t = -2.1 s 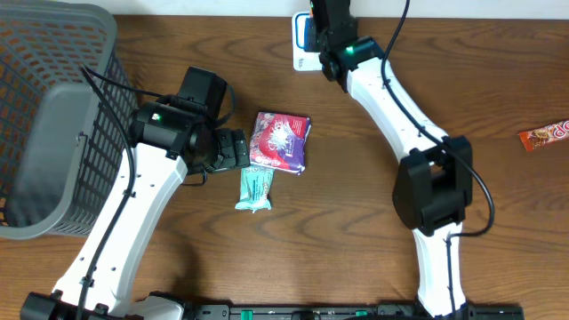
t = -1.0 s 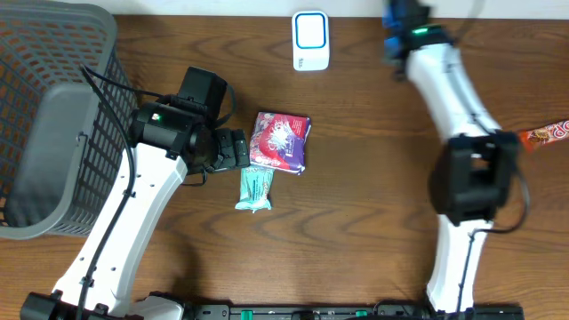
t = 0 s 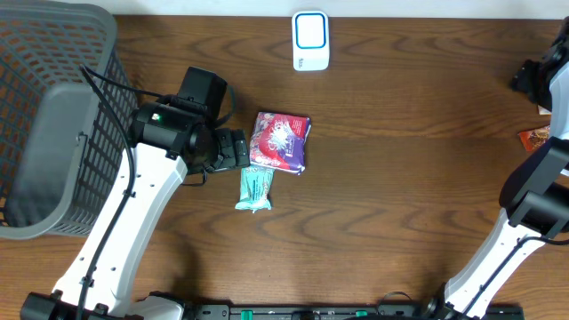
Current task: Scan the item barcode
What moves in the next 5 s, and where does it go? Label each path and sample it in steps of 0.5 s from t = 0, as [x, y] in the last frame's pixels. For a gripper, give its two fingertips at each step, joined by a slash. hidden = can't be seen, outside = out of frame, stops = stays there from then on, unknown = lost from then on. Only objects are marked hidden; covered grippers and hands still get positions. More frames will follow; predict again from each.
red and purple packet: [280, 142] [280, 142] [280, 142] [280, 142] [295, 139] [352, 133] hidden [340, 142] stops
right gripper: [516, 84]/[549, 107] [408, 88]/[434, 109] [316, 107]/[342, 119] [289, 130]/[315, 140] [305, 133]/[319, 137] [346, 127]/[354, 128] [344, 133]/[353, 131] [307, 132]/[333, 123] [300, 125]/[338, 112] [326, 119]/[364, 113] [340, 127]/[369, 132]

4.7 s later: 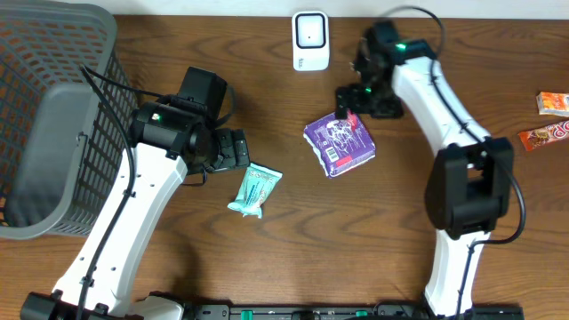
red and purple packet: [340, 142] [343, 140] [360, 132] [379, 133] [354, 135] [347, 135] [334, 120] [317, 64] [319, 28] [397, 41] [532, 101]
right gripper: [340, 117]/[378, 116] [345, 129]/[367, 135] [364, 123]/[371, 125] [363, 136]/[370, 133] [335, 101]/[366, 104] [344, 121]/[379, 129] [339, 121]/[355, 126] [320, 71]/[326, 77] [319, 36]/[324, 44] [395, 46]/[400, 53] [526, 97]/[535, 108]

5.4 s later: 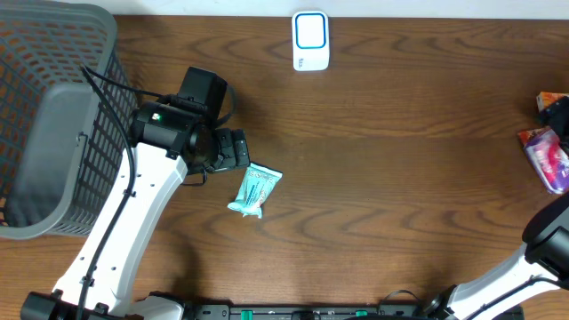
mint green packet: [255, 189] [255, 189] [255, 189] [255, 190] [263, 189] [299, 178] [311, 171] [321, 165] [322, 167] hidden hidden
right gripper: [541, 117]/[564, 144] [424, 91]/[450, 116] [319, 138]/[349, 156] [253, 178]/[282, 191] [269, 185]/[277, 192] [309, 170]/[318, 174] [309, 164]/[333, 166] [312, 164]/[350, 165] [319, 173]/[336, 176] [352, 151]/[361, 149] [341, 157]/[351, 153]

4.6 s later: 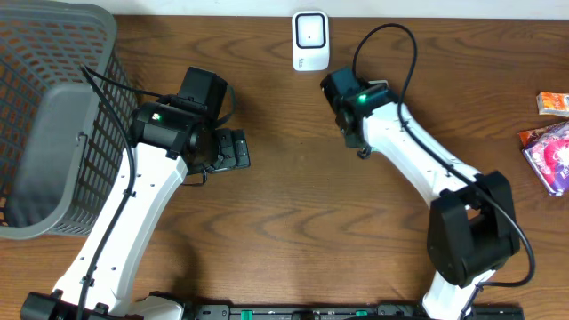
mint green packet: hidden [342, 157] [344, 156] [345, 157] [350, 162] [348, 157] [338, 146] [345, 152] [345, 152] [346, 156] [348, 161]
right gripper: [360, 145]/[369, 142] [337, 160]/[347, 156] [311, 146]/[346, 138] [312, 156]/[345, 148] [331, 170]/[346, 166] [335, 159]/[345, 159] [333, 147]/[339, 150] [362, 139]/[383, 155] [349, 142]/[366, 147] [340, 152]/[356, 156] [337, 157]/[351, 157]

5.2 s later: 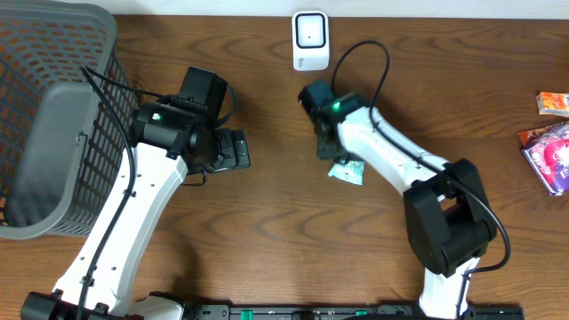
mint green packet: [349, 163] [350, 154] [354, 148] [365, 148] [375, 148] [379, 147] [379, 147] [379, 147] [373, 140] [343, 132] [353, 138]
right gripper: [336, 158]/[349, 157] [339, 151]/[351, 151] [350, 145]/[361, 147] [370, 140]/[384, 144] [390, 134]/[407, 141] [387, 139]/[406, 143] [368, 149]/[389, 146] [349, 160]/[372, 149] [358, 143]/[369, 140] [338, 134]/[345, 136] [353, 130]/[369, 140]

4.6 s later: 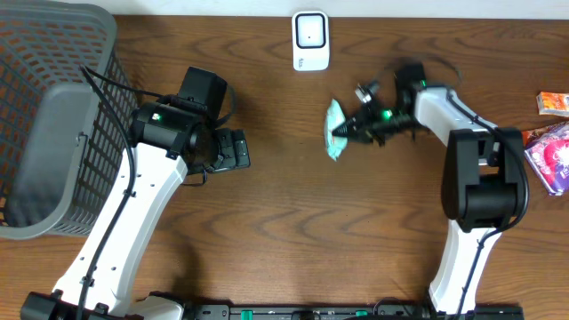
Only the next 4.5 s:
mint green packet: [336, 130] [357, 140] [376, 148] [376, 148] [353, 113] [328, 56] [372, 53] [432, 65] [493, 77] [517, 105]
right gripper: [333, 132]/[339, 136] [358, 129]/[377, 141] [377, 128]/[408, 148] [368, 146]/[386, 155] [347, 117]/[355, 121] [322, 60]/[328, 66] [368, 56]/[373, 62] [430, 67]/[436, 72] [493, 77]/[499, 82] [520, 98]/[539, 112]

